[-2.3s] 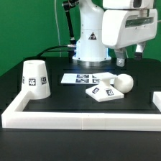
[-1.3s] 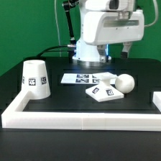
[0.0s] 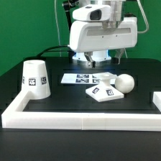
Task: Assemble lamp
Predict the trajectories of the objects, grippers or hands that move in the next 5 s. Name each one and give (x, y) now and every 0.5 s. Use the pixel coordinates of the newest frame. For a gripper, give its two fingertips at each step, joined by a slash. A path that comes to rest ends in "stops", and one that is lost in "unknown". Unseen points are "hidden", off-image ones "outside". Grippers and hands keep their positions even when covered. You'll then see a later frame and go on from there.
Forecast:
white lamp base: (105, 89) (105, 89) (105, 89) (104, 89) (104, 89) (104, 89) (110, 95) (122, 101) (133, 104) (143, 106) (149, 108)
gripper: (93, 67)/(113, 64) (94, 72)/(113, 69) (94, 76)/(113, 72) (94, 80)/(113, 75) (96, 79)/(111, 76) (95, 79)/(110, 76) (97, 85)/(113, 82) (117, 91)/(135, 88) (117, 91)/(135, 88) (131, 94)/(152, 93) (137, 96)/(160, 95)

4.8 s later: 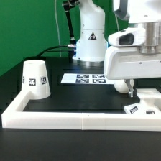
gripper: (135, 96)/(157, 94) (135, 96)/(160, 94) (131, 88)/(159, 86) (120, 71)/(146, 70) (117, 73)/(143, 72) (105, 73)/(130, 73) (104, 74)/(128, 74) (107, 74)/(130, 74) (109, 73)/(133, 74) (110, 76)/(133, 77) (111, 79)/(135, 80)

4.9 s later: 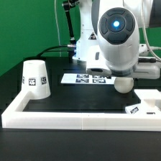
white light bulb: (124, 83) (124, 83) (122, 76) (121, 69) (120, 62) (122, 59) (125, 57) (123, 60) (124, 58) (125, 57) (127, 55)
gripper: (112, 78)/(135, 79) (111, 83)/(134, 84) (113, 86)/(132, 87) (112, 85)/(131, 86) (110, 63)/(130, 62) (111, 66)/(132, 65) (112, 59)/(135, 57) (112, 56)/(136, 54) (113, 54)/(136, 52) (114, 52)/(137, 52) (115, 50)/(138, 50)

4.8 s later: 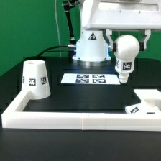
white light bulb: (126, 55) (128, 53) (135, 53) (138, 52) (143, 53) (148, 59) (150, 64) (151, 69) (151, 72) (151, 73) (149, 73)
gripper: (115, 50)/(138, 50) (116, 48)/(140, 48) (123, 47)/(147, 47) (130, 45)/(154, 45) (133, 46)/(157, 47) (135, 53)/(158, 53) (139, 57)/outside (139, 62)/outside (141, 66)/outside stops

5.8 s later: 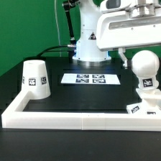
white light bulb: (146, 73) (144, 73) (142, 73) (145, 73) (151, 74) stops
gripper: (132, 67)/(160, 65) (128, 69)/(155, 66) (129, 70)/(151, 66) (140, 72)/(156, 68) (143, 72)/(151, 69) (142, 73)/(156, 69) (138, 73)/outside (141, 71)/outside (140, 71)/outside (143, 70)/outside (143, 70)/(159, 69)

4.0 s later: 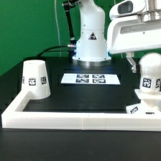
white light bulb: (152, 75) (152, 75) (151, 75) (151, 75) (151, 75) (149, 75) (148, 75) (147, 74) (149, 75) stops
gripper: (140, 71)/outside (143, 70)/outside (143, 70)/(159, 69) (144, 70)/(158, 69) (139, 70)/outside (135, 71)/outside (134, 71)/(160, 70) (138, 72)/(159, 70) (144, 73)/(157, 72) (146, 73)/(151, 74) (145, 73)/(153, 73)

